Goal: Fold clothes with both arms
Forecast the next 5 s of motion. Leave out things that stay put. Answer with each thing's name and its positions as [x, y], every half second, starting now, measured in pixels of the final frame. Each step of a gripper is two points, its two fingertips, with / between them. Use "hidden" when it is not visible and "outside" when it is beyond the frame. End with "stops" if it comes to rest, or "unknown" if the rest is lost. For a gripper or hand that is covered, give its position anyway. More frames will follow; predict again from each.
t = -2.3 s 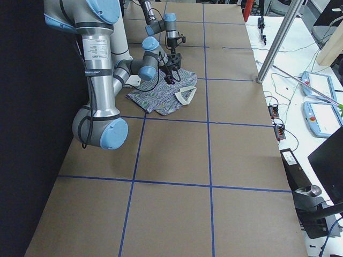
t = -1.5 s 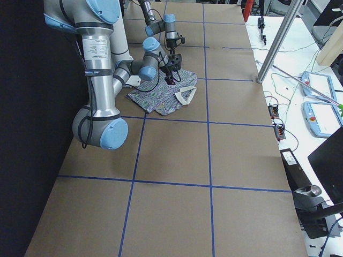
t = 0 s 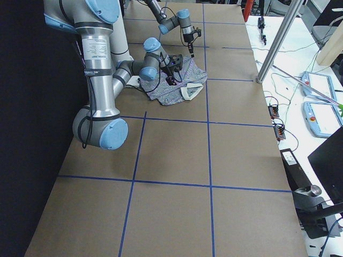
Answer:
striped polo shirt: [175, 82] [188, 76] [202, 70] stops
robot's left gripper: [193, 59]/[193, 59] [217, 55]/[217, 55] [230, 53]/[230, 53] [231, 53]/[231, 54] [232, 45]/[232, 48] [228, 39]/[228, 41] stops
robot's right gripper: [177, 73]/[176, 85] [179, 73]/[177, 85] [180, 73]/[178, 85] [182, 73]/[180, 85] [188, 65]/[186, 77] [186, 59]/[187, 68] [179, 59]/[182, 67] [174, 64]/[177, 69] [172, 67]/[174, 71] stops

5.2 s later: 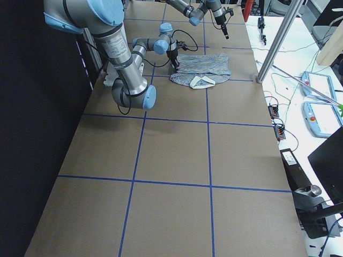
robot's left gripper: [227, 38]/[227, 41] [226, 39]/[227, 41] [227, 39]/[227, 41] [227, 38]/[227, 40] [223, 34]/[223, 36] [220, 33]/[220, 35] stops
robot's right gripper: [177, 70]/[177, 70] [178, 76]/[178, 76] [176, 81]/[176, 82] [177, 73]/[180, 78] [196, 65]/[199, 72] [209, 63]/[212, 70] [213, 65]/[216, 70] [211, 65]/[213, 70] [208, 67]/[210, 71] [208, 69]/[209, 72] [209, 71]/[209, 72]

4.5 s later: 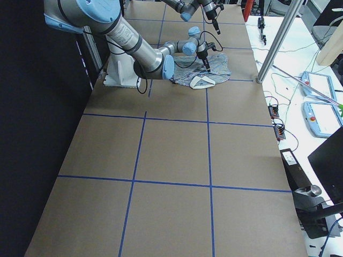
robot's right gripper: [208, 69]/[209, 72] [209, 71]/[209, 72] [211, 74]/[211, 74] [211, 79]/[211, 79] [214, 80]/[214, 80] [213, 75]/[216, 80] [200, 67]/[201, 76] [184, 70]/[182, 80] [177, 77]/[175, 85] [176, 81]/[176, 83] [177, 79]/[177, 79]

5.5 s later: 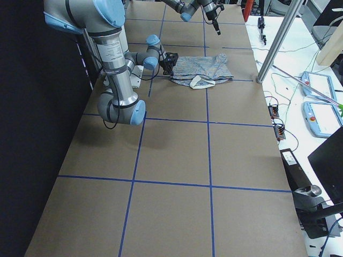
robot's right gripper: [173, 75]/[173, 75] [170, 76]/[170, 77] [174, 74]/[173, 78] [178, 72]/[176, 78] [178, 73]/[175, 79] [177, 74]/[173, 81] [178, 75]/[174, 81] [177, 77]/[174, 83] [177, 79]/[175, 82] [176, 80]/[175, 81] [176, 78]/[176, 79]

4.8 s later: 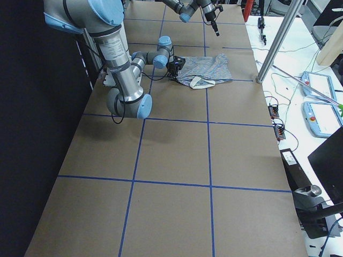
striped polo shirt: [202, 71] [201, 71] [200, 72] [199, 72] [199, 72] [197, 73] [192, 74] [189, 74] [191, 75] [194, 75] [196, 75]
robot's left gripper: [217, 36]/[218, 38] [207, 40]/[208, 41] [180, 51]/[182, 52] [169, 58]/[171, 59] [164, 60]/[166, 62] [163, 61]/[165, 62] [164, 61]/[164, 61] [161, 50]/[161, 50] [182, 49]/[182, 49] [197, 47]/[197, 47] [208, 54]/[208, 54]
robot's right gripper: [176, 79]/[175, 80] [176, 78]/[175, 78] [172, 77]/[172, 78] [170, 77]/[170, 77] [170, 77]/[170, 77] [170, 77]/[170, 77] [169, 76]/[169, 77] [158, 71]/[158, 72] [183, 66]/[182, 66] [201, 70]/[201, 70] [208, 75]/[207, 76]

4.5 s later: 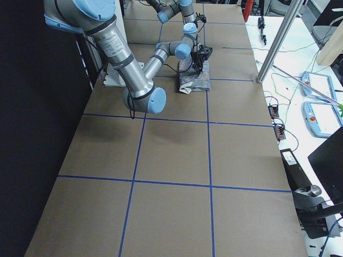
striped polo shirt: [194, 75] [196, 75] [199, 76] stops
robot's left gripper: [197, 47]/[197, 48] [209, 54]/[209, 54] [220, 50]/[221, 53] [220, 45]/[221, 48] [222, 21]/[221, 24] outside outside [198, 1]/[195, 5] stops
robot's right gripper: [201, 70]/[201, 70] [208, 75]/[207, 76] [221, 78]/[219, 83] [226, 75]/[223, 85] [239, 94]/[240, 106] [244, 122]/[250, 136] [225, 140]/[229, 156] [220, 142]/[225, 158] [217, 143]/[223, 158] [218, 145]/[224, 160] [213, 145]/[219, 159]

